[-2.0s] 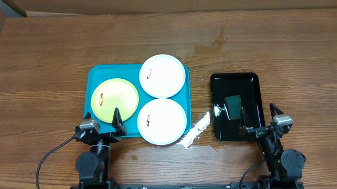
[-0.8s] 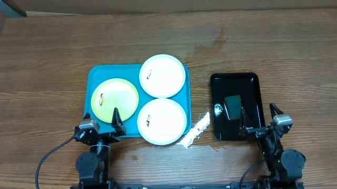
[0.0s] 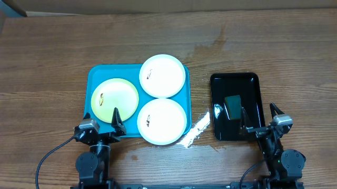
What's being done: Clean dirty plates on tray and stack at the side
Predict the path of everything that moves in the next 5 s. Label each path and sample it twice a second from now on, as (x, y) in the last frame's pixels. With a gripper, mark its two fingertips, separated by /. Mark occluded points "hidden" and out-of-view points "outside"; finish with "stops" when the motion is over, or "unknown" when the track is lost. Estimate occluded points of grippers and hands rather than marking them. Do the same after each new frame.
robot's left gripper: (89, 114)/(115, 109) (90, 113)/(115, 109) (77, 102)/(109, 99) (105, 70)/(131, 69) (115, 81)/(127, 80) (118, 92)/(130, 91) (129, 94)/(141, 94) (136, 95)/(146, 94) (168, 109)/(178, 112) (185, 128)/(193, 132) (182, 127)/(188, 130)
robot's right gripper: (243, 109)/(270, 104) (244, 108)/(270, 104) (260, 90)/(291, 88) (245, 69)/(270, 72) (231, 90)/(242, 92) (226, 103)/(244, 105) (231, 101)/(248, 104) (231, 107)/(246, 110) stops

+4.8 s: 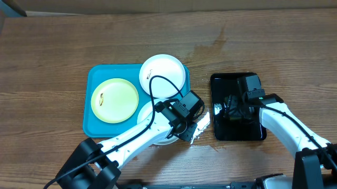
white plate with red smear: (162, 121) (162, 121) (162, 121) (162, 121) (162, 121) (161, 122) (160, 124) (165, 120) (168, 112) (162, 116) (160, 119)
robot's left gripper: (182, 129)/(187, 132) (170, 117)/(177, 119) (132, 104)/(138, 103) (171, 121)/(177, 123) (184, 127)/(190, 130) (182, 131)/(185, 133) (182, 134)/(182, 134) (186, 129)/(186, 129) (186, 115)/(186, 116) (176, 130)/(176, 130) (166, 134)/(171, 142)

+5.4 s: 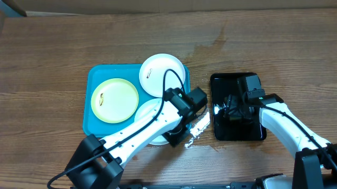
white plate with red smear: (158, 121) (159, 121) (160, 121) (160, 121) (160, 121) (160, 121) (162, 123) (167, 126) (168, 119) (167, 123) (167, 125)
robot's left gripper: (163, 131)/(174, 141) (150, 135)/(160, 131) (136, 132)/(137, 132) (133, 135)/(143, 131) (133, 136)/(144, 133) (134, 135)/(146, 131) (138, 133)/(143, 132) (142, 126)/(142, 126) (148, 103)/(148, 103) (145, 93)/(159, 106) (142, 128)/(158, 128)
robot's right gripper: (230, 106)/(247, 110) (229, 106)/(248, 110) (229, 106)/(248, 110) (230, 107)/(247, 110) (228, 105)/(244, 107) (231, 112)/(242, 113) (237, 111)/(238, 112) (236, 109)/(237, 109) (236, 108)/(237, 108) stops

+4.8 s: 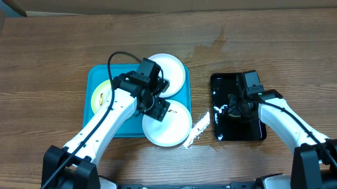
white plate with red smear: (167, 123) (166, 128) (166, 134) (163, 123) (163, 122) (163, 121) (163, 120) (163, 120) (167, 124) (160, 122) (159, 116)
robot's left gripper: (146, 109)/(165, 116) (142, 140)/(154, 137) (145, 140)/(146, 140) (137, 125)/(138, 125) (137, 118)/(137, 118) (139, 116)/(139, 116) (131, 119)/(144, 118) (135, 128)/(146, 126) (142, 127)/(142, 127) (135, 125)/(135, 125) (134, 120)/(135, 120)
robot's right gripper: (234, 107)/(239, 108) (234, 107)/(239, 108) (234, 107)/(239, 108) (229, 107)/(241, 109) (227, 105)/(241, 107) (227, 108)/(242, 110) (227, 109)/(242, 111) (227, 111)/(242, 113) (231, 112)/(240, 113) (233, 112)/(235, 113) (226, 106)/(237, 108)

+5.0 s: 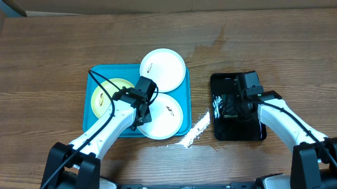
green and yellow sponge: (230, 106) (230, 105) (230, 106) (232, 106) (233, 104) (232, 103) (229, 104) (215, 105) (185, 112) (176, 114) (171, 116)
robot's right gripper: (226, 106)/(237, 108) (225, 100)/(240, 103) (224, 102)/(239, 105) (228, 106)/(236, 107) (233, 107)/(233, 107) (232, 100)/(232, 100) (231, 103)/(231, 103) (213, 101)/(214, 101) (185, 115)/(185, 115) (173, 116)/(173, 116) (170, 114)/(170, 114)

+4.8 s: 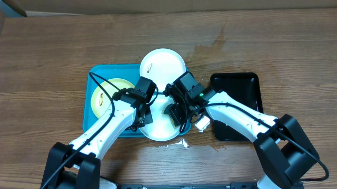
white plate with red smear: (161, 118) (161, 118) (160, 113) (159, 111) (159, 111) (159, 111) (159, 111) (160, 110) (161, 109) (162, 107) (163, 107)
white plate with thin brown smear: (163, 70) (163, 70) (163, 66) (164, 58) stops
green and yellow sponge: (173, 114) (167, 119) (163, 114) (163, 111) (164, 111) (164, 108) (166, 105) (168, 101) (170, 98) hidden (173, 87)
robot's left gripper: (137, 122)/(137, 122) (137, 122)/(137, 122) (136, 123)/(136, 123) (136, 124)/(136, 124) (142, 123)/(142, 123) (142, 122)/(142, 122) (143, 118)/(143, 118) stops
robot's right gripper: (172, 116)/(173, 116) (163, 122)/(164, 122) (162, 116)/(162, 116) (165, 113)/(165, 113) (165, 111)/(165, 111) (165, 110)/(166, 110) (167, 104)/(167, 103) (171, 98)/(171, 98) (176, 95)/(176, 95) (185, 82)/(186, 82) (180, 83)/(180, 83)

